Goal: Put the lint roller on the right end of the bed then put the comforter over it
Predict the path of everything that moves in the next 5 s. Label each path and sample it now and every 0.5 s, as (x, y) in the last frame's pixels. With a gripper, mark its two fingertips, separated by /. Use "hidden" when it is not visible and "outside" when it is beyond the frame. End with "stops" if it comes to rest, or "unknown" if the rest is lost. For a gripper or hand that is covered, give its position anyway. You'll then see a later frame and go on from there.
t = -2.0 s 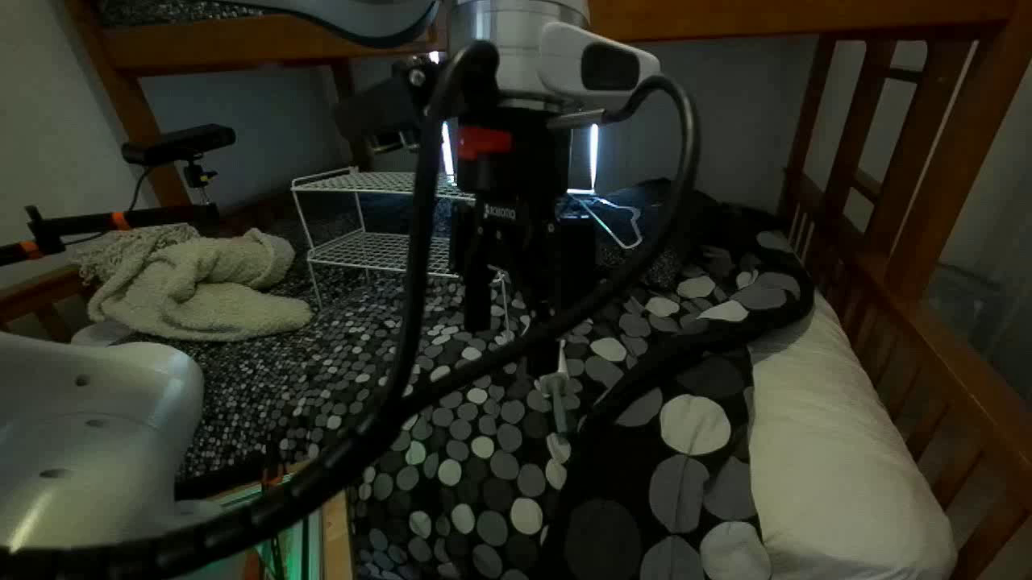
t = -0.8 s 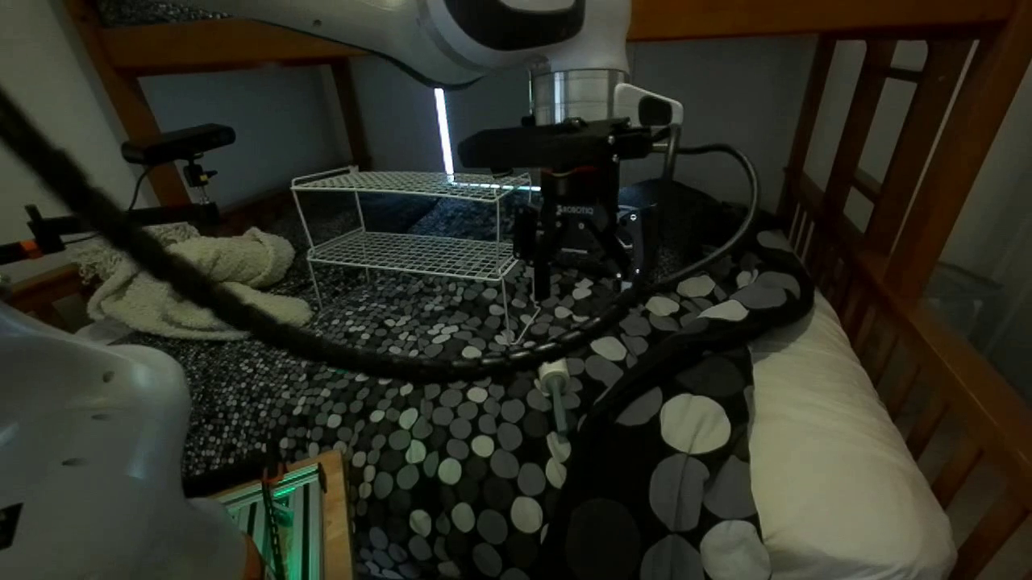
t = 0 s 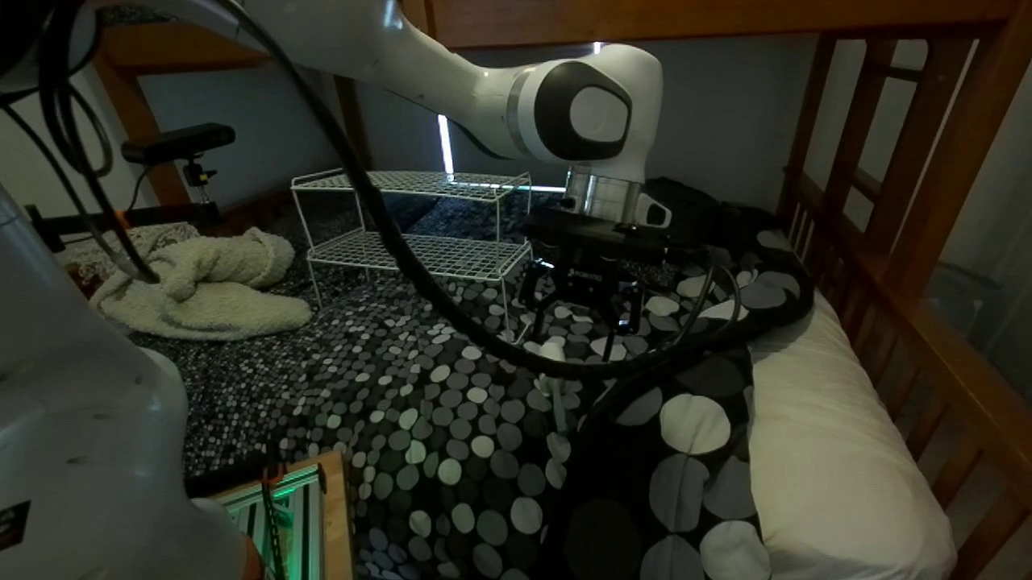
lint roller with grey handle: (555, 383) (555, 383) (555, 383) (555, 383) (555, 383) (555, 383) (555, 383) (561, 379) (578, 341) (585, 327) (624, 329)
gripper: (606, 361)/(541, 343) (610, 355)/(547, 341) (612, 358)/(560, 354) (591, 360)/(546, 358) (591, 358)/(546, 356) (587, 363)/(545, 364) (575, 371)/(541, 372) (574, 365)/(549, 366) (591, 325)/(565, 329) (597, 310)/(571, 315) (629, 307)/(601, 311)

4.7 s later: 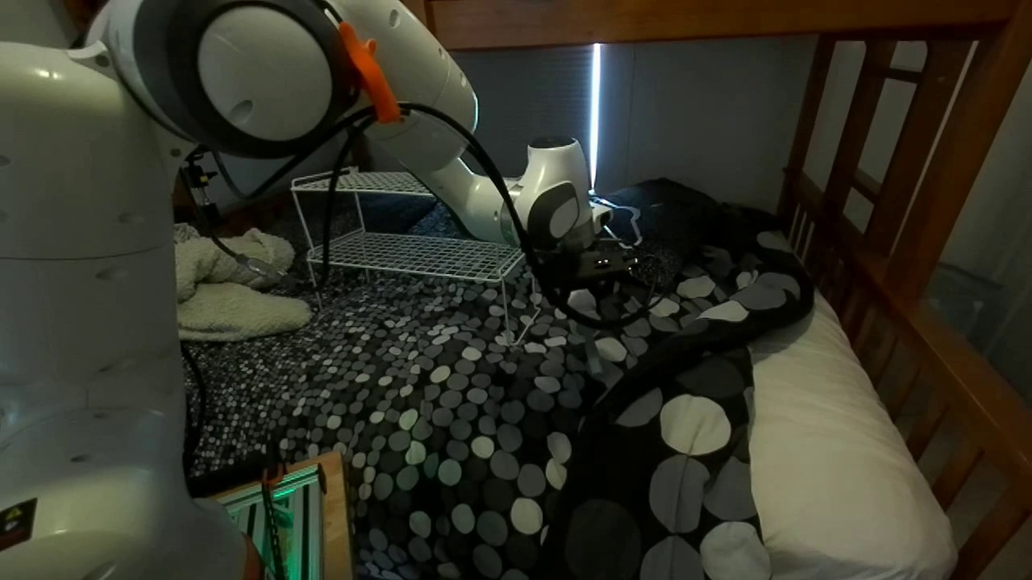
lint roller with grey handle: (585, 329) (658, 330) (705, 353) (750, 377) (764, 387) (780, 405) (788, 424) (782, 435) (777, 443) stops
gripper: (598, 311)/(572, 316) (671, 306)/(641, 310) (738, 332)/(702, 334) (775, 350)/(736, 349) (776, 352)/(737, 350) (804, 375)/(764, 374) (803, 399)/(765, 396) (805, 406)/(768, 401) (814, 401)/(756, 391) (806, 381)/(749, 368) (746, 387)/(697, 363)

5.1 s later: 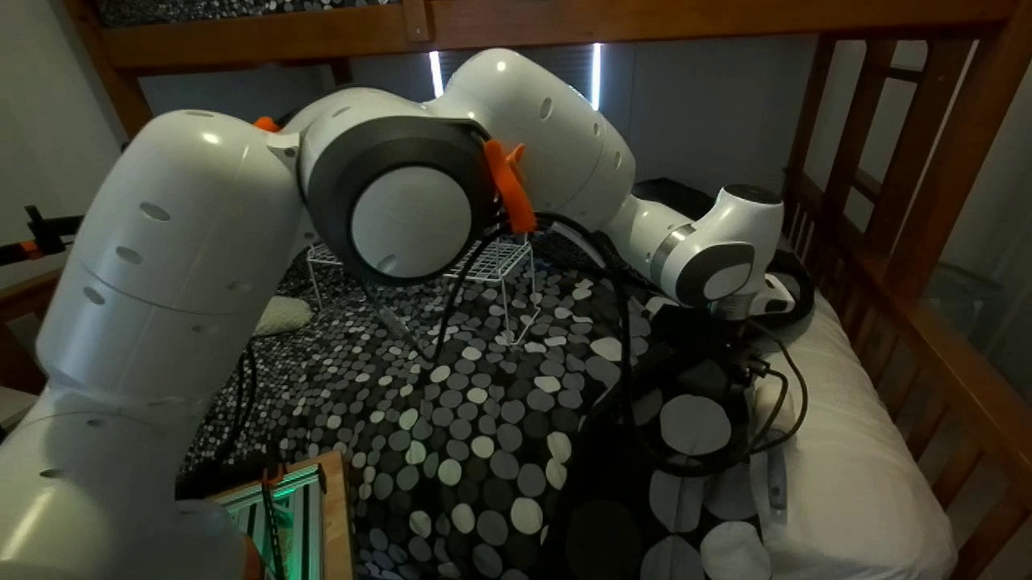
black polka-dot comforter: (495, 395) (495, 395) (495, 395) (495, 395) (495, 395) (498, 395) (505, 395) (505, 395) (525, 399) (545, 402) (559, 404)
gripper: (728, 393)/(681, 368) (707, 395)/(663, 369) (655, 403)/(617, 374) (643, 410)/(623, 395) (634, 394)/(632, 393) (665, 376)/(663, 375) (730, 370)/(727, 369) (729, 371)/(727, 370) (844, 376)/(840, 374) (898, 386)/(894, 385) (922, 391)/(918, 390)

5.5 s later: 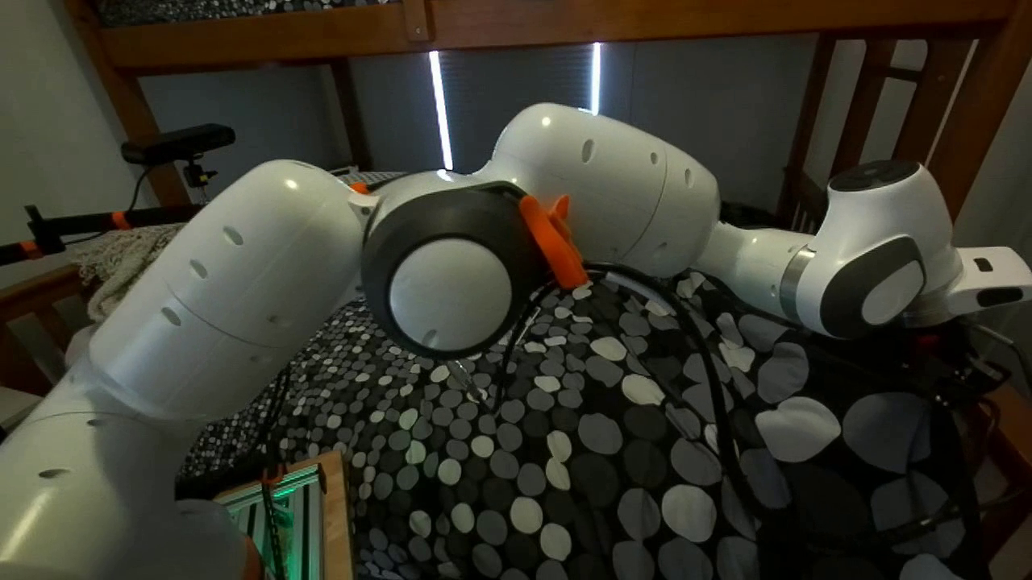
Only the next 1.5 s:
gripper: (960, 406)/(950, 401) (1009, 407)/(952, 382) (1018, 387)/(939, 352) (941, 365)/(878, 334)

